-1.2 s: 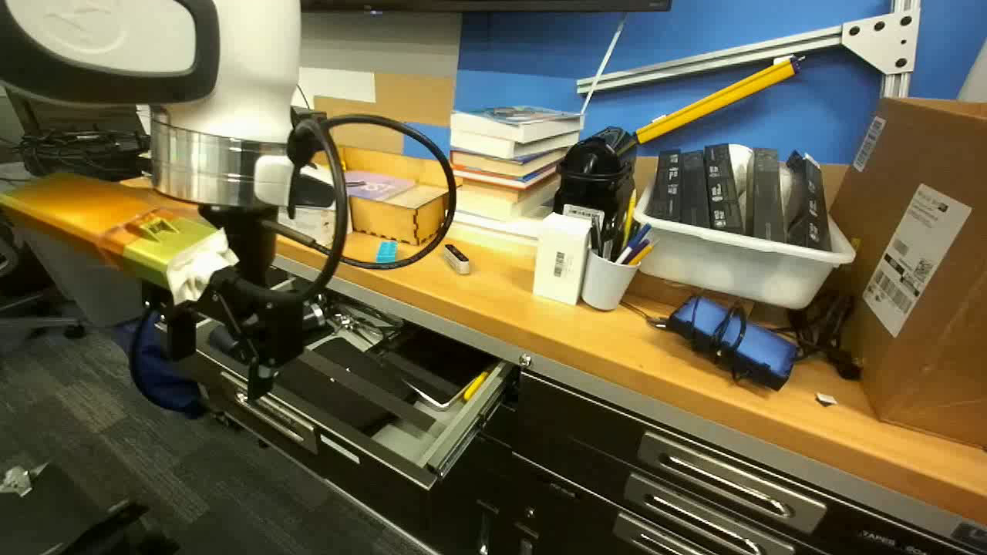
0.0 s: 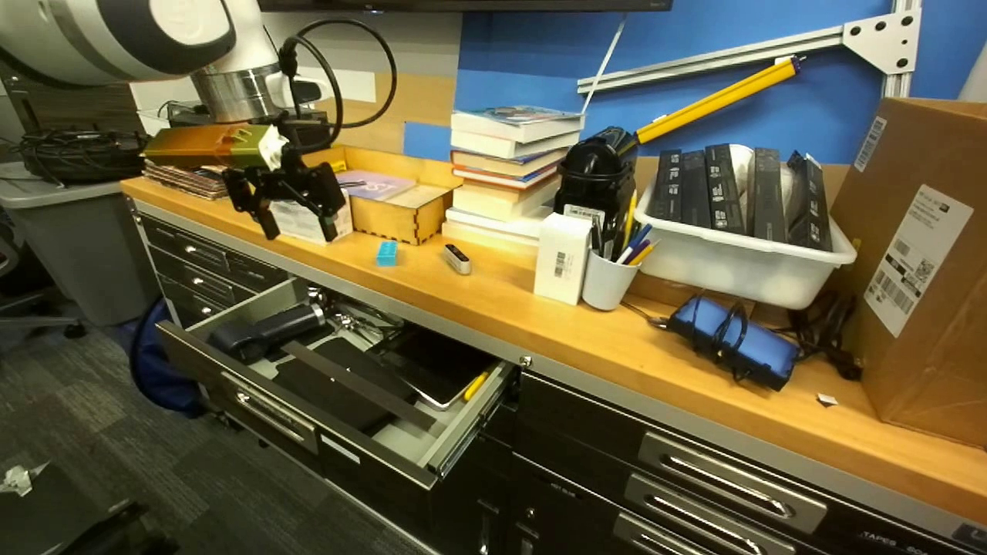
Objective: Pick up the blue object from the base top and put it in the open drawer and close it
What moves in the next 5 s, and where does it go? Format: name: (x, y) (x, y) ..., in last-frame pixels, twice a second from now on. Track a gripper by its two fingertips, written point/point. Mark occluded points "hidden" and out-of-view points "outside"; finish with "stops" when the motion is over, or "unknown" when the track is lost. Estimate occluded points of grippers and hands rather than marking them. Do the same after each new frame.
blue toy brick: (387, 253) (387, 253) (387, 253) (386, 262) (384, 273) (378, 288) (357, 320) (335, 352) (322, 372) (322, 372) (347, 354)
black drawer with metal handle: (339, 385) (339, 385) (339, 385) (339, 385) (339, 385) (339, 385) (339, 385) (339, 385) (339, 385) (339, 385) (360, 377)
gripper: (332, 238)/(278, 237) (375, 243)/(332, 239) (405, 257)/(365, 250) (402, 261)/(371, 253) (402, 266)/(387, 262) (370, 308)/(354, 303) (320, 371)/(304, 364) (314, 382)/(282, 368) (280, 430)/(240, 403) (276, 440)/(236, 417) (301, 397)/(270, 379)

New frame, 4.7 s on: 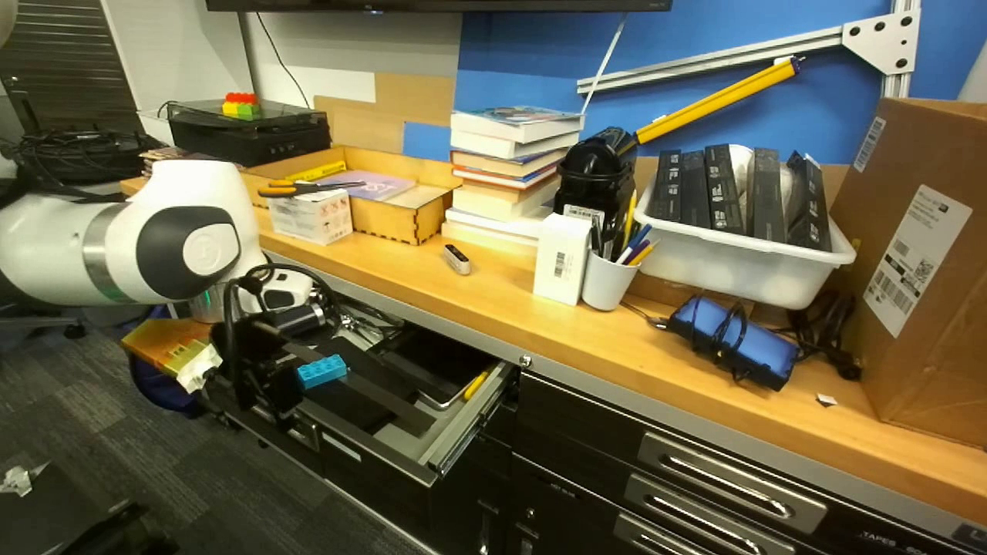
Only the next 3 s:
blue toy brick: (322, 372) (367, 339) (396, 316) hidden hidden hidden hidden
black drawer with metal handle: (339, 385) (376, 369) (396, 358) (401, 350) stops
gripper: (286, 426)/(249, 406) (322, 367)/(295, 350) (346, 350)/(325, 333) (351, 321)/(330, 306) (310, 355)/(283, 339) (255, 388)/(217, 371) (287, 273)/(248, 263)

